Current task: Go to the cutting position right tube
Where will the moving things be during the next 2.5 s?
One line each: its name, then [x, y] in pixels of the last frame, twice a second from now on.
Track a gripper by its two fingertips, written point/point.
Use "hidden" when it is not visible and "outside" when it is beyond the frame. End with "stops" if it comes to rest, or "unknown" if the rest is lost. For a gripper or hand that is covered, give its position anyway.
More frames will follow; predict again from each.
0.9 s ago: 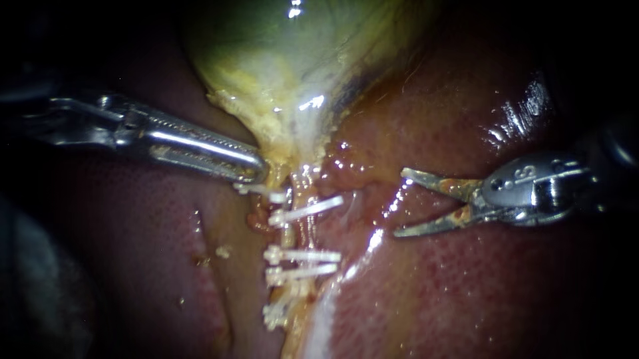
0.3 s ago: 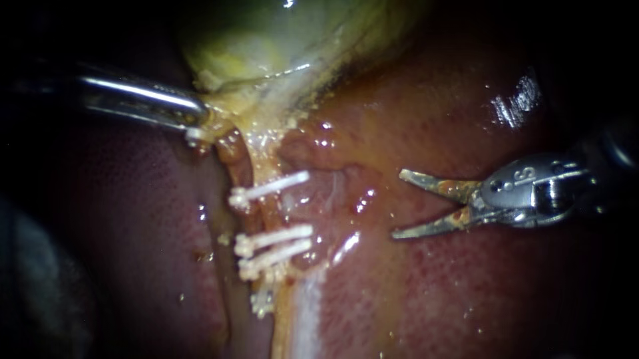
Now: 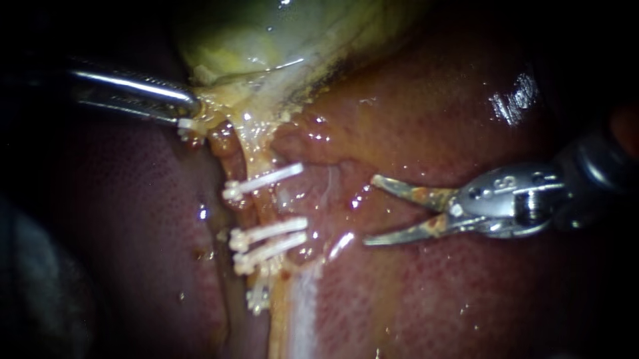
tissue tube with white clips: [267, 219] [271, 223] [271, 223] [271, 223] [264, 224] [254, 239]
right gripper: [372, 179]/[363, 242] [316, 190]/[303, 245] [283, 193]/[268, 242] [255, 195]/[237, 239] [196, 188]/[198, 237] [180, 208]/[185, 261]

